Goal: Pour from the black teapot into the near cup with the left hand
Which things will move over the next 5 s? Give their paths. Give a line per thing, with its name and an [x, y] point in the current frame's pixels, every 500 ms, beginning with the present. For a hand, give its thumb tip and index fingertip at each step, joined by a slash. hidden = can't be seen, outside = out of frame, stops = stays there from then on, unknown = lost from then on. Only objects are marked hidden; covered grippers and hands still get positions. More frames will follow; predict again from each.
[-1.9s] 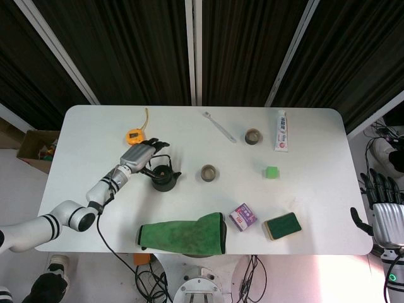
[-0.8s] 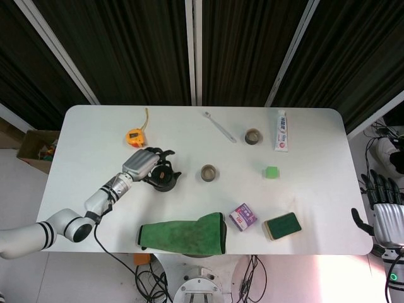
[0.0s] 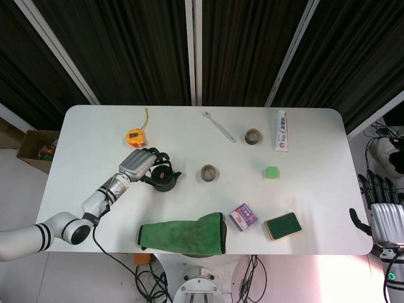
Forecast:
black teapot: [163, 177] [163, 177] [163, 177] [163, 177] [163, 177] [163, 177] [163, 179] [162, 183] [161, 179] [158, 169] [153, 161]
left robot hand: [162, 186]/[169, 158] [166, 183]/[167, 161] [168, 185]/[166, 164] [170, 188]/[167, 167] [173, 190]/[166, 170] [174, 191]/[165, 172] [174, 193]/[164, 173] [173, 191]/[163, 173] [174, 181]/[162, 165] [173, 170]/[158, 158] [169, 160]/[153, 151]

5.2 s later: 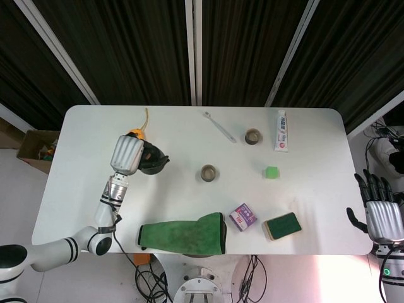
black teapot: [151, 158] [151, 160] [151, 159] [152, 160] [151, 158] [148, 159] [155, 162] [172, 165] [184, 167] [189, 166] [190, 164]
left robot hand: [168, 157]/[151, 149] [166, 156]/[151, 149] [165, 158]/[151, 149] [164, 158]/[151, 149] [163, 158]/[150, 149] [162, 154]/[151, 148] [170, 158]/[162, 151] [185, 163]/[180, 155] [198, 165]/[193, 157] [202, 164]/[198, 157] [205, 163]/[202, 157]
right robot hand: [348, 208]/[355, 174] [348, 209]/[356, 174] [348, 209]/[355, 174] [346, 210]/[353, 175] [345, 211]/[353, 175] [348, 208]/[357, 173] [353, 200]/[366, 163] stops

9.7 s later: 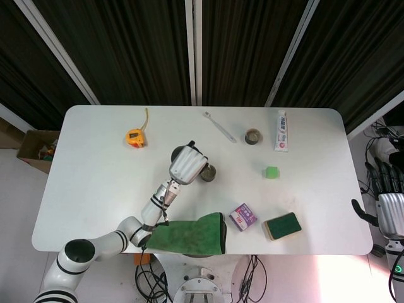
black teapot: [187, 159] [187, 159] [187, 159] [187, 161] [187, 159] [178, 159] [156, 161] [140, 165] [137, 171] [139, 174] [140, 175]
left robot hand: [208, 164]/[205, 156] [208, 164]/[205, 156] [208, 165]/[205, 157] [206, 163]/[203, 155] [202, 159]/[195, 151] [191, 156]/[180, 148] [169, 158]/[155, 150] [153, 163]/[138, 154] [150, 168]/[135, 160] [151, 171]/[136, 163] [151, 172]/[137, 164]
right robot hand: [353, 200]/[366, 163] [353, 200]/[366, 163] [353, 200]/[366, 163] [353, 200]/[366, 163] [351, 200]/[363, 163] [349, 200]/[360, 163] [347, 201]/[358, 163] [346, 202]/[356, 164] stops

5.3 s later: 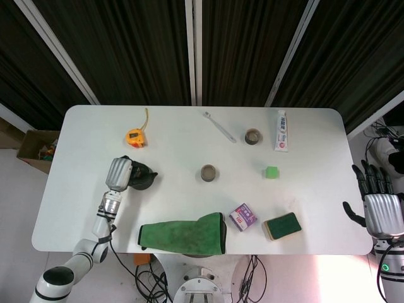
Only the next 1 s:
left robot hand: [151, 172]/[137, 164] [150, 171]/[141, 163] [148, 175]/[147, 156]

